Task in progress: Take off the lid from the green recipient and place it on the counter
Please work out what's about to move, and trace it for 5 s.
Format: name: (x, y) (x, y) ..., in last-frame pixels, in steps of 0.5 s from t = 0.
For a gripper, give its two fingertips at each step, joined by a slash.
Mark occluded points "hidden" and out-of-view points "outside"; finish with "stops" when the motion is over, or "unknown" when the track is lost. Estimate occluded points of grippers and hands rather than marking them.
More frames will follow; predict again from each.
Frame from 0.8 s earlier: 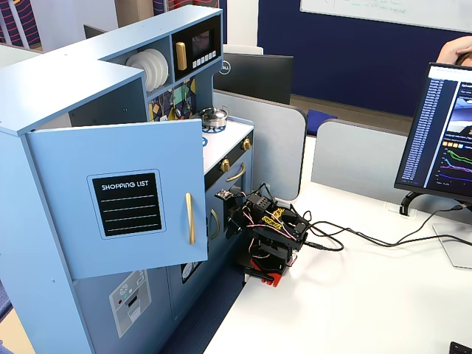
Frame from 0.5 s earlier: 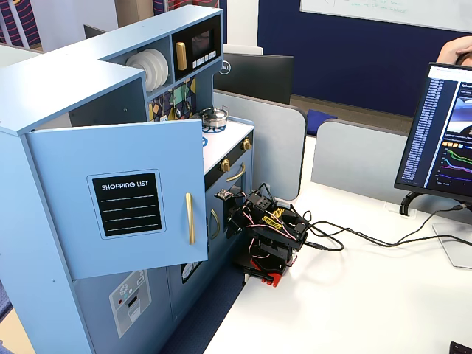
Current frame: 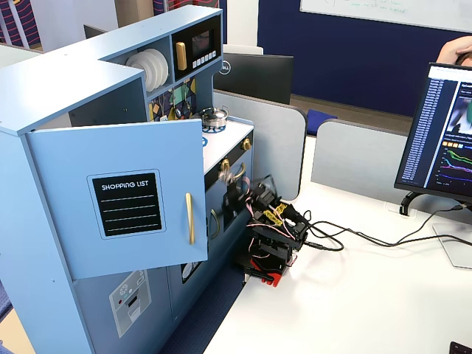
green lid: hidden hidden hidden hidden hidden hidden (183, 114) (195, 128) (197, 136) (198, 143) (198, 143)
black robot gripper: (223, 213)/(226, 217) (206, 143)/(198, 158) (186, 137)/(182, 150) (181, 133)/(178, 147) (179, 139)/(178, 145) (178, 139)/(178, 143) (187, 118)/(187, 122) (198, 130)/(198, 133) (200, 136)/(200, 142) (205, 150)/(204, 158) (220, 198)/(223, 202)

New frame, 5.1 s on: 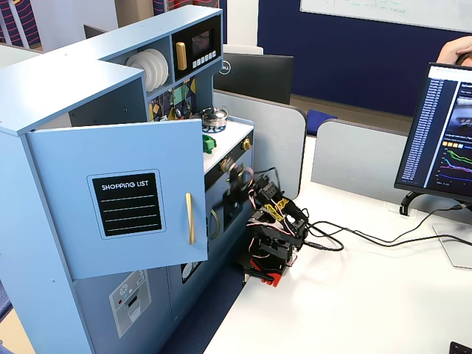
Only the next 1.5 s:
black robot gripper: (223, 207)/(226, 211) (224, 219)/(226, 222) (224, 232)/(226, 234) (224, 239)/(226, 240)

